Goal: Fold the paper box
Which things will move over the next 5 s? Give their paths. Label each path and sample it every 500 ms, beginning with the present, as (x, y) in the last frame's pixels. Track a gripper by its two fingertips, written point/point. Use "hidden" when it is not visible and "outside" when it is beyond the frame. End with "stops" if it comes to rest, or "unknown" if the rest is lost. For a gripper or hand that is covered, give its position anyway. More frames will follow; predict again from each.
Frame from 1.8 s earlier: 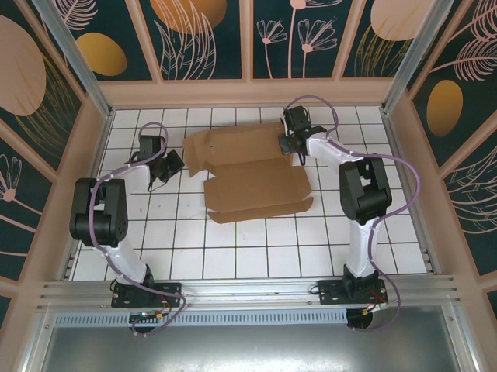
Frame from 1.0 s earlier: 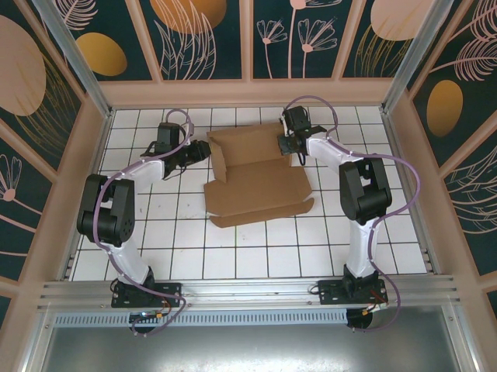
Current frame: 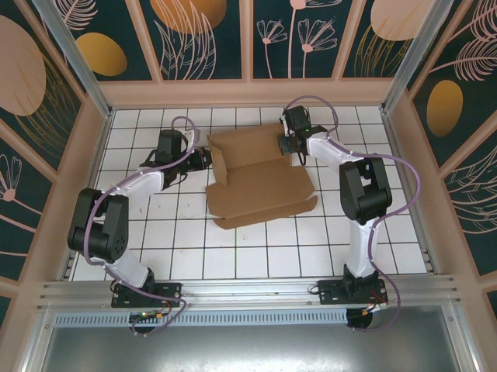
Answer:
brown cardboard box: (256, 174) (253, 173) (249, 170) (240, 170) (235, 173) (237, 177) (241, 179) (242, 180) (246, 180) stops
robot's left gripper: (211, 156)/(212, 156) (208, 161)/(215, 160) (204, 149)/(212, 148) (199, 144)/(201, 144) (196, 142)/(197, 142) (198, 151)/(205, 150) (195, 157)/(206, 155) (192, 155)/(214, 151) (198, 156)/(217, 152) (190, 134)/(208, 128) (203, 145)/(209, 141)
robot's right gripper: (287, 144)/(289, 144) (287, 144)/(289, 144) (286, 145)/(287, 144) (280, 149)/(282, 149) (277, 148)/(279, 148) (285, 158)/(286, 158) (285, 150)/(287, 150) (286, 151)/(287, 151) (289, 152)/(290, 152) stops

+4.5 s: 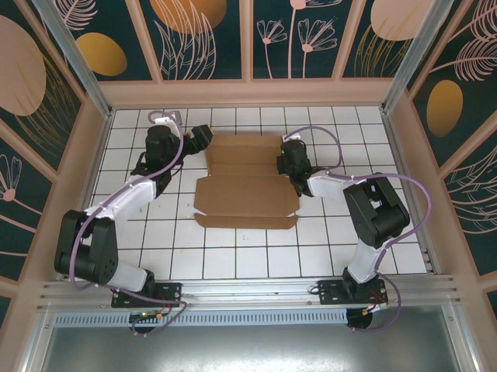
brown cardboard box: (246, 182) (246, 182) (245, 183) (245, 183) (245, 183) (245, 181) (244, 181) (245, 177) (251, 157) (254, 146) (252, 148)
robot's left gripper: (190, 134)/(208, 128) (203, 145)/(209, 141) (201, 146)/(208, 141) (200, 144)/(208, 140) (201, 144)/(208, 140) (202, 140)/(211, 135) (165, 133)/(183, 120) (166, 151)/(185, 137) (175, 152)/(193, 140) (233, 147)/(239, 145) (266, 171)/(266, 171)
robot's right gripper: (288, 155)/(289, 155) (287, 156)/(288, 155) (285, 156)/(286, 156) (273, 149)/(295, 145) (280, 135)/(293, 134) (282, 139)/(296, 139) (257, 147)/(264, 143) (242, 163)/(244, 161) (270, 102)/(274, 102) (269, 110)/(276, 109) (291, 101)/(302, 102)

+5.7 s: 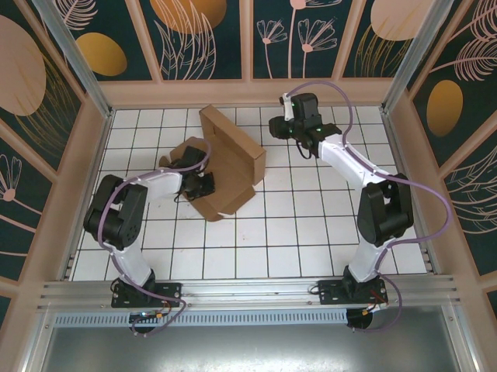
brown cardboard box: (217, 165) (213, 163) (212, 161) (219, 158) (224, 156) (223, 155) (222, 155) (230, 160) stops
robot's left gripper: (211, 190)/(211, 190) (199, 157)/(200, 156) (192, 130)/(195, 129) (214, 118)/(220, 116) (218, 116)/(226, 114) (203, 137)/(211, 135) (201, 134)/(210, 133) (201, 137)/(209, 136) stops
robot's right gripper: (273, 124)/(284, 122) (241, 140)/(252, 135) (246, 136)/(256, 132) (263, 179)/(273, 176) (248, 153)/(270, 142) (235, 130)/(250, 119) (248, 149)/(252, 146) (266, 164)/(277, 158) (261, 164)/(270, 160) (267, 167)/(271, 165) (273, 166)/(274, 165)

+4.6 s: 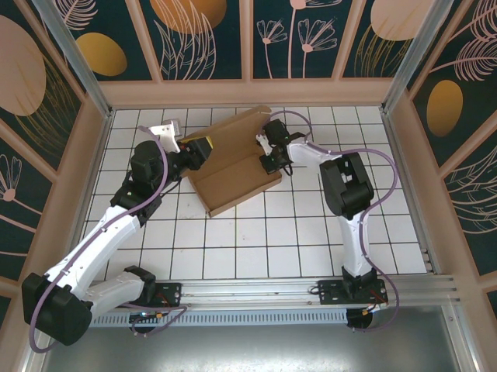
brown cardboard box: (231, 161) (232, 161) (232, 160) (232, 160) (232, 159) (247, 158) (257, 157) stops
robot's left gripper: (200, 139)/(209, 138) (200, 139)/(209, 138) (201, 141)/(210, 140) (200, 141)/(209, 140) (200, 141)/(209, 140) (190, 139)/(202, 135) (179, 142)/(199, 139) (182, 143)/(201, 144) (187, 141)/(206, 150) (184, 133)/(203, 144) (196, 130)/(210, 140)
robot's right gripper: (269, 166)/(270, 166) (273, 168)/(276, 166) (267, 164)/(277, 160) (269, 165)/(272, 164) (272, 163)/(273, 163) (284, 170)/(294, 166) (288, 161)/(306, 158) (283, 143)/(300, 136) (280, 140)/(291, 125) (316, 128)/(329, 115) (310, 131)/(321, 120)

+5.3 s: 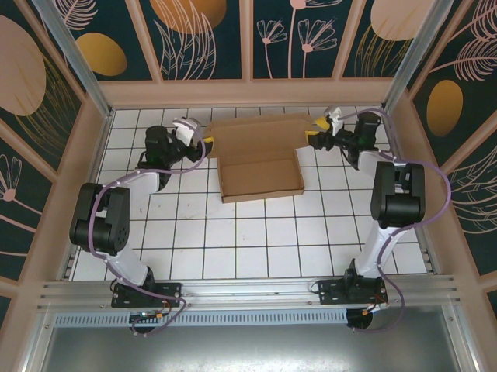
brown cardboard box: (259, 157) (257, 153) (254, 152) (251, 150) (245, 146) (245, 146) (242, 150) (238, 155) (234, 160) (235, 169) (231, 176)
robot's left gripper: (198, 128)/(211, 138) (207, 132)/(210, 135) (207, 132)/(207, 132) (205, 130)/(205, 130) (201, 128)/(202, 128) (205, 129)/(207, 129) (206, 132)/(208, 132) (200, 142)/(202, 142) (195, 145)/(199, 145) (194, 158)/(198, 158) (193, 168)/(197, 168)
robot's right gripper: (305, 132)/(315, 122) (295, 132)/(297, 129) (294, 134)/(298, 128) (296, 136)/(300, 131) (288, 132)/(288, 131) (282, 130)/(282, 130) (279, 130)/(279, 130) (273, 134)/(273, 134) (270, 142)/(271, 142) (270, 149)/(271, 149) (270, 159)/(270, 159)

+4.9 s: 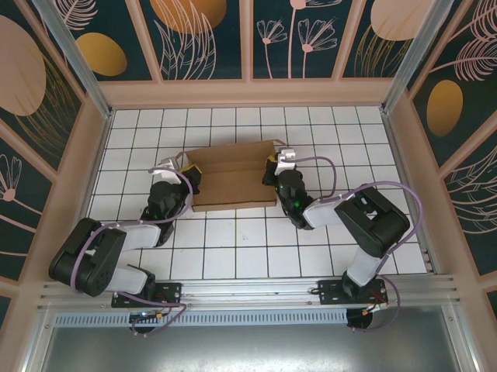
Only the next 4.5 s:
brown cardboard box: (233, 175) (221, 181) (210, 180) (214, 177) (217, 176) (214, 185) (211, 188) (205, 187) stops
robot's left gripper: (193, 166)/(197, 165) (189, 176)/(193, 176) (187, 192)/(190, 191) (194, 194)/(195, 194) (208, 178)/(210, 177) (208, 181)/(209, 180) (207, 186)/(207, 186) stops
robot's right gripper: (271, 158)/(271, 158) (264, 167)/(264, 167) (250, 179)/(251, 179) (254, 172)/(256, 172) (259, 153)/(260, 153) (254, 167)/(254, 167) (251, 169)/(251, 168) (245, 167)/(245, 167) (238, 164)/(238, 164) (245, 171)/(246, 171)

